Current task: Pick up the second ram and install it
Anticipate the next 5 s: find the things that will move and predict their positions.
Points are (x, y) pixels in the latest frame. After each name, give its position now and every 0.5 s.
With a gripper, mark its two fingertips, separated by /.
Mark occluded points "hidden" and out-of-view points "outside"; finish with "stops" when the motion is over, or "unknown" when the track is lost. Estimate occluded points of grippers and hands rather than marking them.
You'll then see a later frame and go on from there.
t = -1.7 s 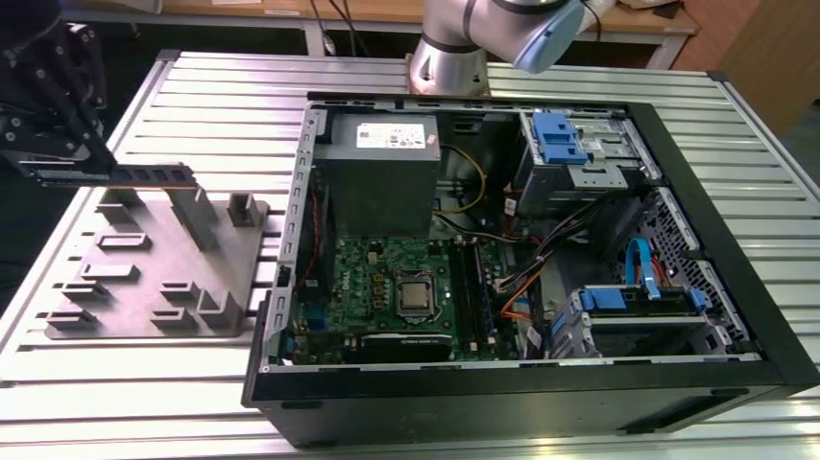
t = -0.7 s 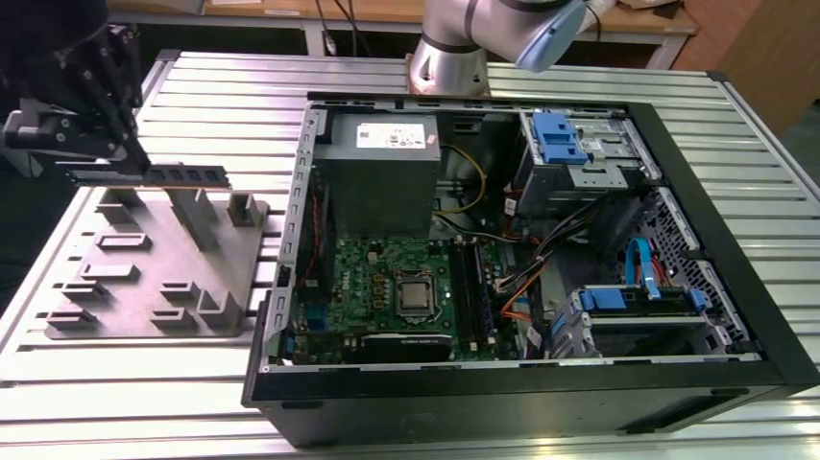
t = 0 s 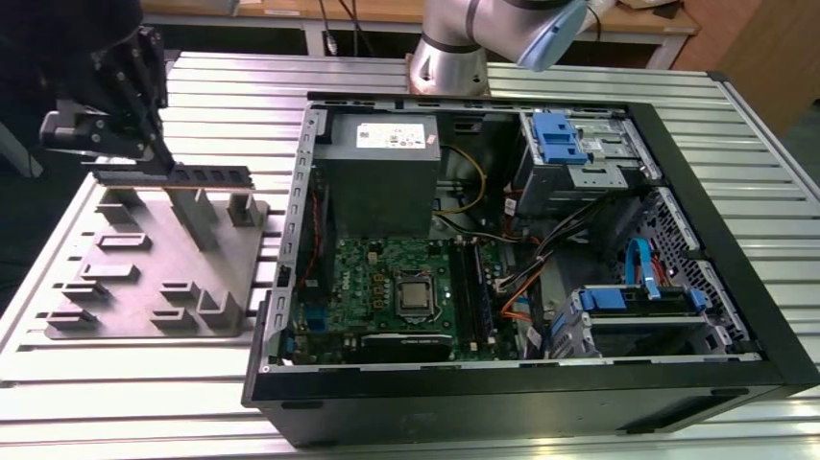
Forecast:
blue RAM stick: (168, 175) (186, 176) (204, 176) (221, 176) (238, 176) (257, 176) (278, 176) (300, 176) (320, 176) (339, 176) (359, 177)
gripper: (159, 185)/(159, 185) (177, 185)/(177, 185) (194, 185)/(194, 185) (211, 185)/(211, 185) (229, 185)/(229, 185) (248, 184)/(248, 184) (270, 184)/(270, 184) (292, 184)/(292, 184) (313, 183)/(313, 183) (332, 183)/(332, 183) (352, 183)/(352, 183)

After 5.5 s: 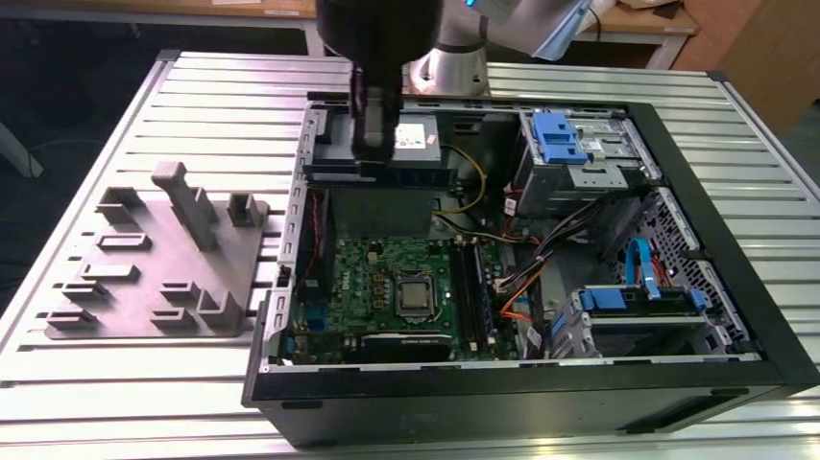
blue RAM stick: (379, 178) (399, 178) (418, 178) (434, 178) (445, 178) (451, 179) (450, 181) (450, 184) (449, 188) (449, 192) (448, 195)
gripper: (372, 183)/(372, 183) (393, 182)/(393, 182) (411, 182)/(411, 182) (427, 182)/(427, 182) (440, 182)/(440, 182) (443, 182)/(443, 182) (443, 184)/(443, 184) (443, 188)/(443, 188) (443, 192)/(443, 192) (443, 195)/(443, 195) (443, 198)/(443, 198)

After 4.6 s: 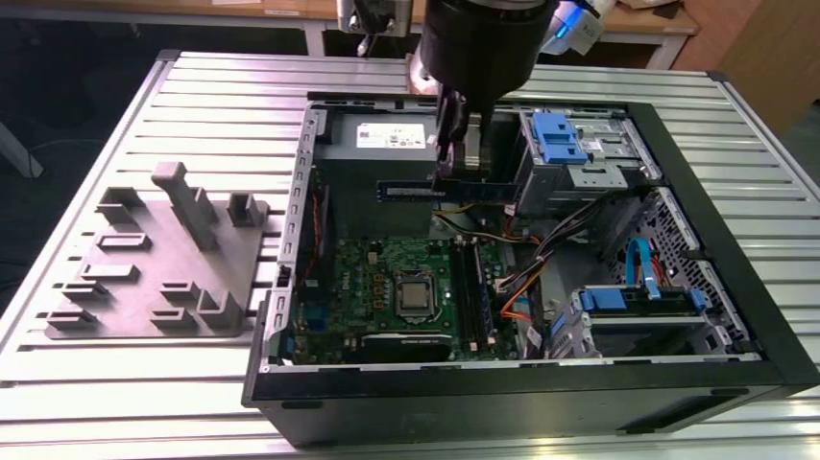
blue RAM stick: (448, 193) (448, 196) (448, 199) (448, 201) (448, 205) (447, 208) (447, 212) (446, 215) (446, 218) stops
gripper: (443, 196)/(443, 196) (443, 199)/(443, 199) (443, 202)/(443, 202) (443, 206)/(443, 206) (443, 210)/(443, 210) (442, 213)/(442, 213) (442, 217)/(442, 217) (441, 219)/(441, 219) (441, 222)/(441, 222) stops

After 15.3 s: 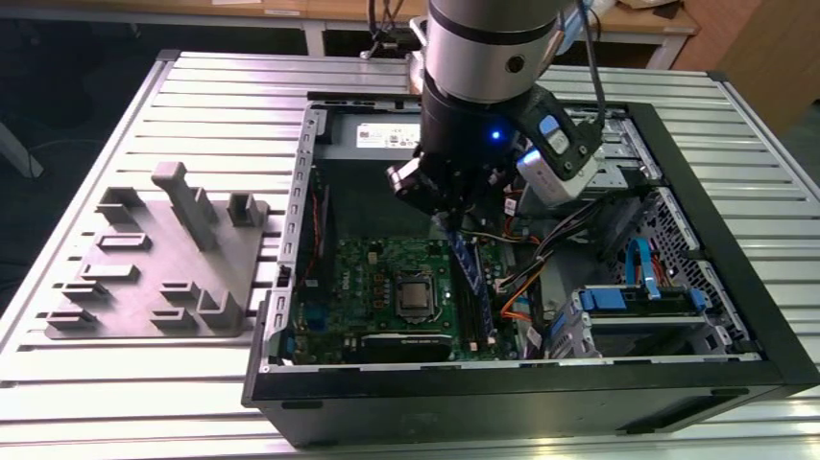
blue RAM stick: (456, 230) (457, 230) (458, 231) (459, 231) (460, 234) (461, 237) (462, 239) (462, 243) (461, 248) (461, 253) (460, 258)
gripper: (452, 232)/(452, 232) (452, 232)/(452, 232) (453, 233)/(453, 233) (453, 233)/(453, 233) (455, 233)/(455, 233) (460, 234)/(460, 234) (460, 238)/(460, 238) (459, 242)/(459, 242) (459, 250)/(459, 250) stops

